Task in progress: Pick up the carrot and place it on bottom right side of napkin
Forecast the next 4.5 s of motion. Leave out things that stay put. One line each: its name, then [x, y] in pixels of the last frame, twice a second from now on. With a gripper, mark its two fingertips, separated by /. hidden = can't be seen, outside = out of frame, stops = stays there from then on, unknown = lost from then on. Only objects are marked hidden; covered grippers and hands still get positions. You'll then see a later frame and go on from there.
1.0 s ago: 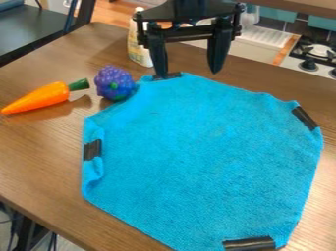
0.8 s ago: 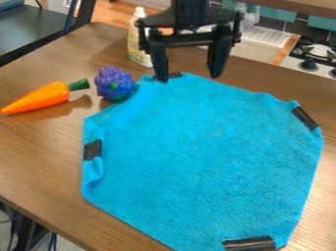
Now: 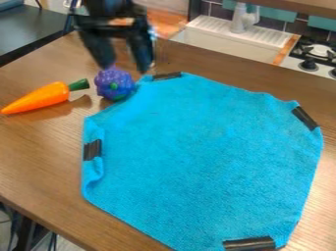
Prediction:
orange toy carrot: [47, 96] [47, 96] [47, 96] [47, 96] [47, 96] [55, 73] [104, 92] [163, 122] [202, 150] [208, 172]
black robot gripper: [107, 69]/[144, 73] [72, 68]/[100, 81] [49, 74]/[73, 91] [38, 83]/[60, 100] [36, 92]/[55, 110] [48, 74]/[64, 87] [96, 93]/[113, 107] [153, 122]/[171, 138] [191, 150]/[209, 168] [196, 172]/[214, 192]

